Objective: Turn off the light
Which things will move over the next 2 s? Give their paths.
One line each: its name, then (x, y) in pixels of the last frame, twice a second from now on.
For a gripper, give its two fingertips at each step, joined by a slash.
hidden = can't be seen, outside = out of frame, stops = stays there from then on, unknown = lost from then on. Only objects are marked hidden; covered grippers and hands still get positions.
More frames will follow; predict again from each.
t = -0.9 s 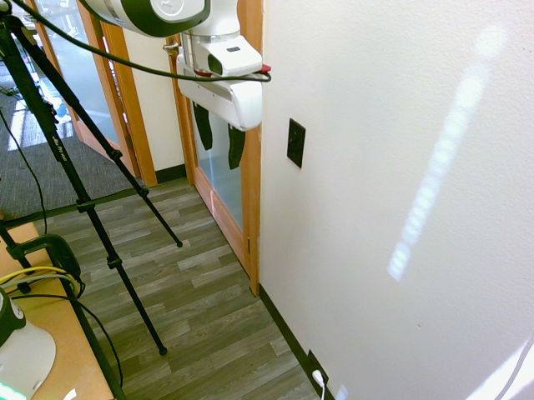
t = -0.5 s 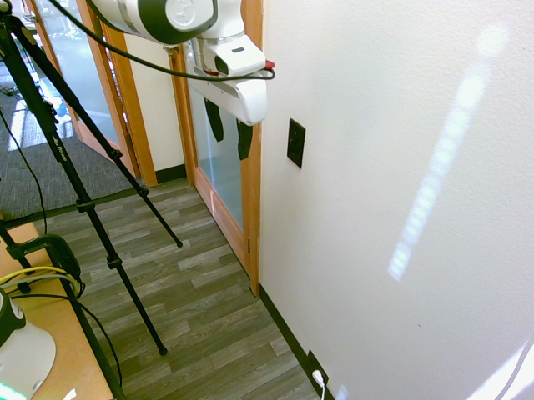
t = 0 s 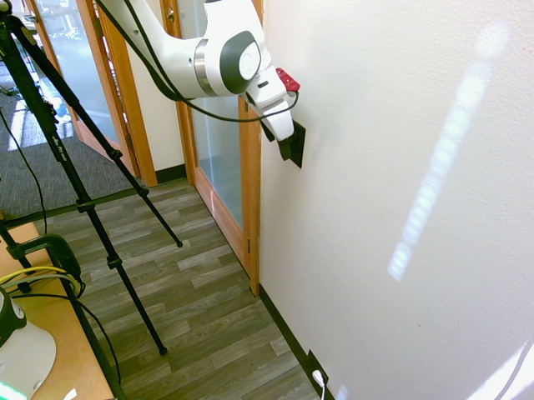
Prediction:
gripper: (288, 154)/(275, 139) (297, 149)/(284, 134) (295, 140)/(287, 131) (295, 140)/(291, 136) (292, 149)/(292, 149)

